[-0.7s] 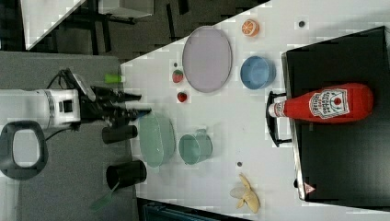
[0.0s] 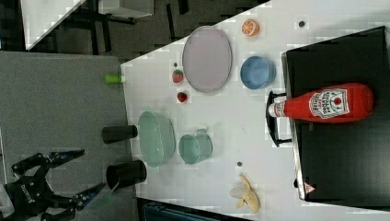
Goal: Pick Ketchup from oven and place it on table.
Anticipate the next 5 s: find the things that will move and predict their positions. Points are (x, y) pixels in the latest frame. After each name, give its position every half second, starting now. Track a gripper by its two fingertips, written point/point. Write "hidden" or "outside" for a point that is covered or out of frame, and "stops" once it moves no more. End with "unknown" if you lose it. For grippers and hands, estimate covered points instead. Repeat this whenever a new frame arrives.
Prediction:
red ketchup bottle: (326, 104) (326, 104) (326, 104) (326, 104) (329, 105) (333, 106) (337, 107) (325, 117) (250, 107) (175, 95) (186, 102)
black robot gripper: (85, 151)/(105, 184) (171, 130)/(187, 167) (248, 112)/(260, 153) (295, 102)/(305, 149) (308, 99)/(315, 141) (319, 97)/(323, 134) (331, 95)/(332, 126) (317, 103)/(319, 136) (243, 92)/(254, 124) (169, 80)/(189, 111) (181, 90)/(199, 115)

